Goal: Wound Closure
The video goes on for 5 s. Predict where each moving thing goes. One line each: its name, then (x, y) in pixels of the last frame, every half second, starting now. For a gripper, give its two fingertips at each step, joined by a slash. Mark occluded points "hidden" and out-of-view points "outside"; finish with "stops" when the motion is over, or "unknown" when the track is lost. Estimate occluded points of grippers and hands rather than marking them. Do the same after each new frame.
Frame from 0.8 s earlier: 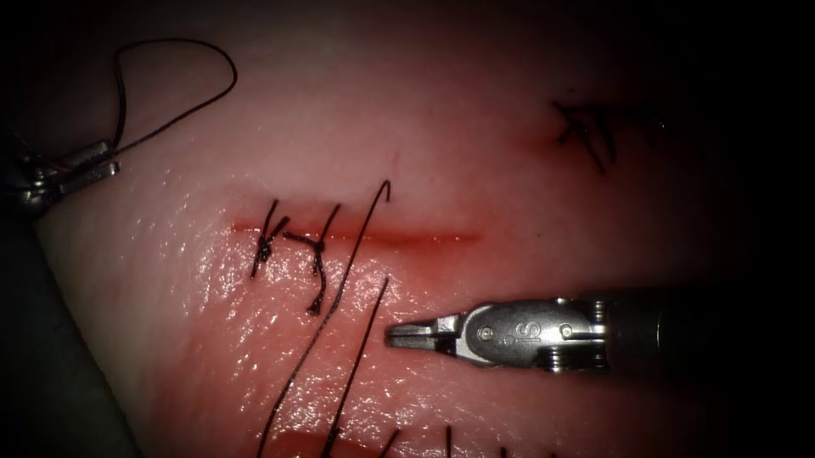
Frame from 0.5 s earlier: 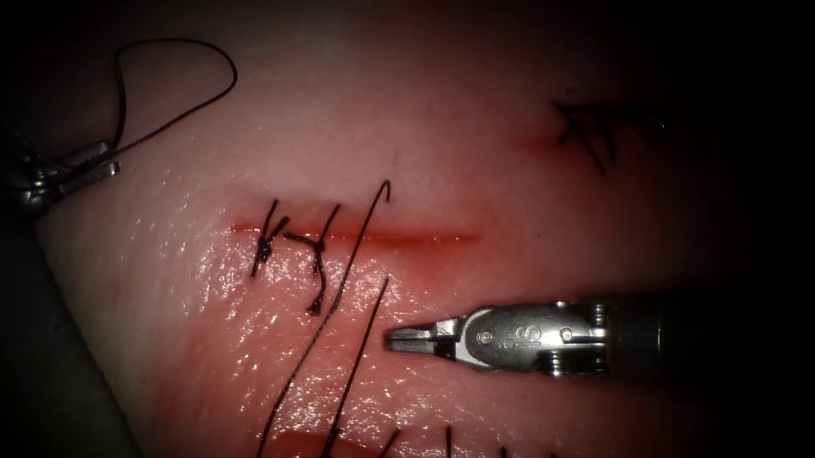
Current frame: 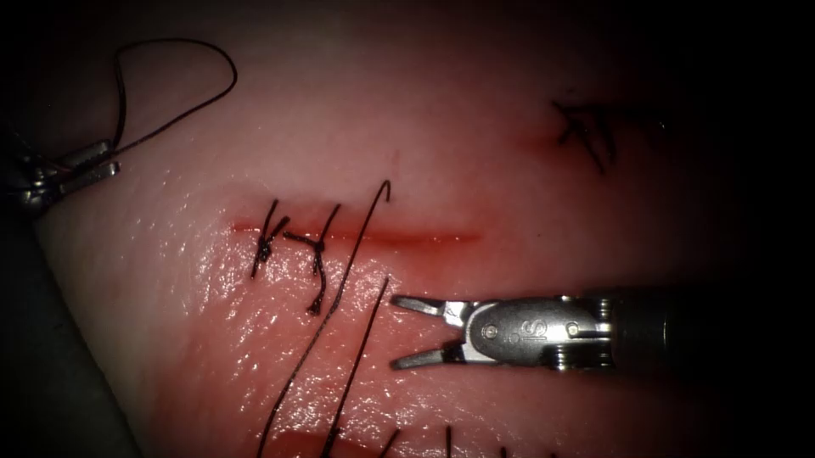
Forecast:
black suture thread: (346, 312) (346, 312) (346, 312) (346, 312) (345, 312) (349, 302) (376, 250) (387, 230) (388, 232) (388, 234) (388, 242)
right gripper: (392, 299)/(392, 365) (400, 282)/(400, 351) (381, 270)/(379, 337) (362, 257)/(359, 323) (367, 274)/(365, 310) (370, 298)/(369, 310) (362, 350)/(362, 363) outside outside outside outside

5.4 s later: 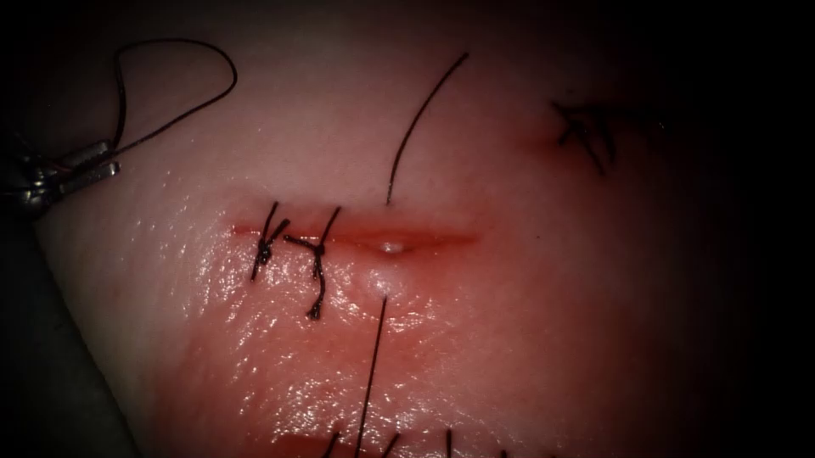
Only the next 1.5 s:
black suture thread: (388, 249) (387, 263) (386, 279) (385, 291)

